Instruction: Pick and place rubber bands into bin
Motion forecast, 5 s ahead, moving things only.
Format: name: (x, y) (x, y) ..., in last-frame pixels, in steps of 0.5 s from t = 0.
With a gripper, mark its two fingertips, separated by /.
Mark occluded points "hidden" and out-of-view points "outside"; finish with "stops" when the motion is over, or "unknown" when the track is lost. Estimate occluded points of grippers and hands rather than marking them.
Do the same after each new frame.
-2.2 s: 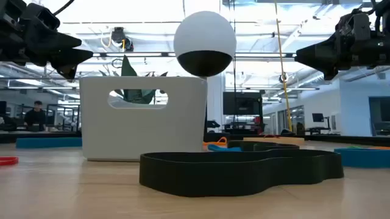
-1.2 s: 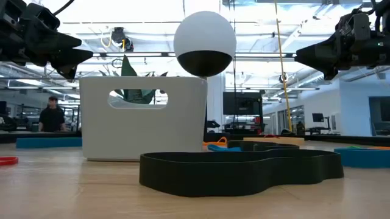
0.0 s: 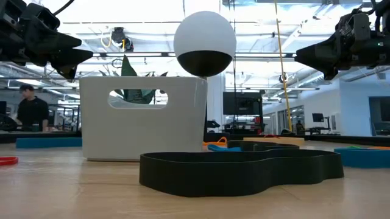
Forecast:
wide blue rubber band: (55, 142) (55, 142) (55, 142) (55, 142) (55, 142) (55, 142) (55, 142) (55, 142) (55, 142) (55, 142) (61, 120)
robot's left gripper: (93, 55)/(83, 44) (96, 56)/(87, 48) (97, 53)/(91, 47) (97, 35)/(90, 23) (99, 72)/(99, 62) (88, 79)/(93, 74) (71, 115)/(78, 116) (78, 130)/(84, 131) (73, 139)/(79, 142) (77, 141)/(77, 141) (78, 114)/(78, 114)

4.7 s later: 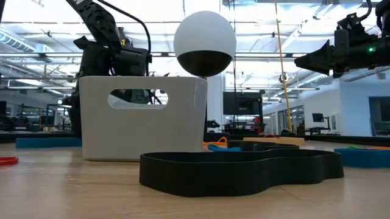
wide blue rubber band: (55, 142) (66, 105) (133, 12) (135, 8) (136, 26) (136, 78) (134, 107) (132, 113) hidden hidden hidden
robot's left gripper: (76, 138)/(77, 138) (86, 90)/(87, 90) outside outside (165, 18)/(165, 17) (161, 81)/(162, 81) (160, 112)/(161, 111) (161, 113)/(162, 113) (161, 114)/(163, 113) (160, 52)/(162, 42) (101, 7)/outside

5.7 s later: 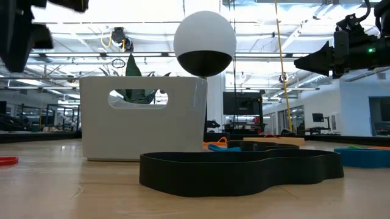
thin red rubber band: (6, 161) (6, 161) (6, 161) (6, 161) (9, 161) (12, 158) (13, 158) (12, 160) (8, 147) (41, 75) (90, 27)
robot's left gripper: (33, 74)/(23, 58) (7, 116)/(3, 109) outside outside (0, 149)/outside outside outside outside outside outside outside

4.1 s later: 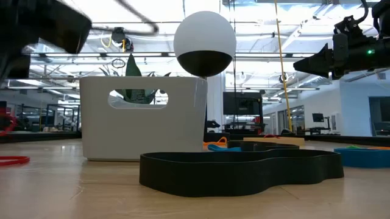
thin red rubber band: (7, 144) (50, 58) (101, 29) (159, 39) (173, 70) (164, 108) (160, 116) hidden hidden hidden hidden
robot's left gripper: (6, 98)/(6, 98) outside outside outside (176, 40)/(176, 40) (175, 85)/(175, 85) (176, 90)/(176, 89) (175, 91)/(177, 88) (173, 78)/(175, 64) outside outside
robot's right gripper: (295, 69)/(297, 71) (295, 69)/(297, 71) (295, 69)/(297, 71) (295, 69)/(297, 71) (295, 69)/(297, 71) (295, 69)/(297, 71) (295, 69)/(297, 71) (295, 68)/(297, 70) (295, 68)/(297, 70) (295, 62)/(295, 66) (295, 43)/(294, 48)

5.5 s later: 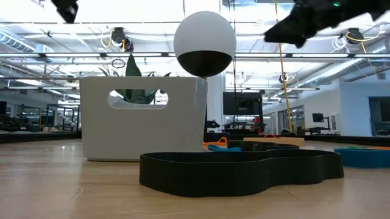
small blue rubber band: (224, 149) (224, 149) (224, 149) (224, 149) (224, 149) (224, 149) (224, 149) (224, 149) (224, 150) (233, 143) (232, 72)
robot's left gripper: outside (91, 26)/(87, 15) (91, 28)/(86, 18) (91, 28)/(86, 18) (91, 31)/(86, 21) (91, 31)/(86, 21) (89, 37)/(84, 28) (89, 40)/(84, 31) stops
robot's right gripper: (263, 33)/(263, 36) (232, 57)/(231, 60) (225, 58)/(224, 61) (224, 58)/(224, 63) (227, 58)/(226, 63) (226, 64)/(225, 67) (223, 120)/(221, 119) (215, 144)/(213, 140) (219, 155)/(217, 152) (224, 150)/(224, 150) (225, 66)/(225, 66)

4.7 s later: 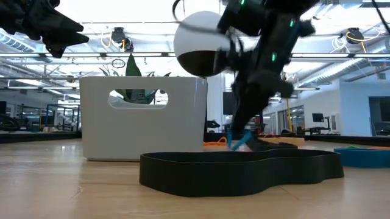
small blue rubber band: (239, 139) (227, 27) (202, 33) (177, 38) hidden hidden hidden hidden hidden hidden hidden
white plastic bin: (143, 119) (143, 119) (143, 119) (143, 119) (143, 119) (143, 119) (164, 119) stops
robot's right gripper: (234, 128)/(234, 128) (219, 21)/(219, 21) outside (172, 21)/(172, 21) (164, 87)/(164, 87) (170, 112)/(170, 112) (186, 133)/(186, 133) (177, 128)/(178, 128) (182, 56)/(183, 60) outside (217, 0)/(214, 11)

